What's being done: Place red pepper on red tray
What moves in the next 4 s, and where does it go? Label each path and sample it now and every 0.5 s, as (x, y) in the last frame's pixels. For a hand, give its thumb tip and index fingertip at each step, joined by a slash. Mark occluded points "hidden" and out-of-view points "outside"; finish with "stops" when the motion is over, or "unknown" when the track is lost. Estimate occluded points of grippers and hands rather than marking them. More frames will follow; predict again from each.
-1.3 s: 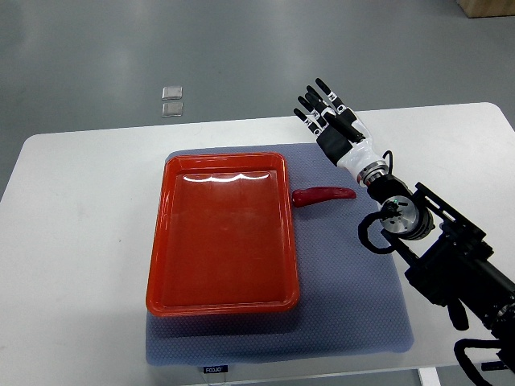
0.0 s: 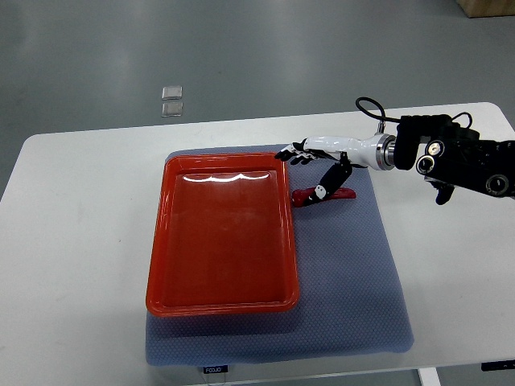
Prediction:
red pepper: (323, 195) (323, 195) (323, 196) (328, 196) (335, 181) (302, 158) (227, 199) (224, 219) (225, 223)
black and white robot hand: (307, 202)/(276, 157) (313, 207)/(286, 169) (318, 211)/(296, 181) (320, 209)/(303, 191) (326, 191)/(311, 173) (294, 169)/(280, 152) (221, 210)/(206, 194) (217, 229)/(202, 210) (215, 227)/(192, 193)

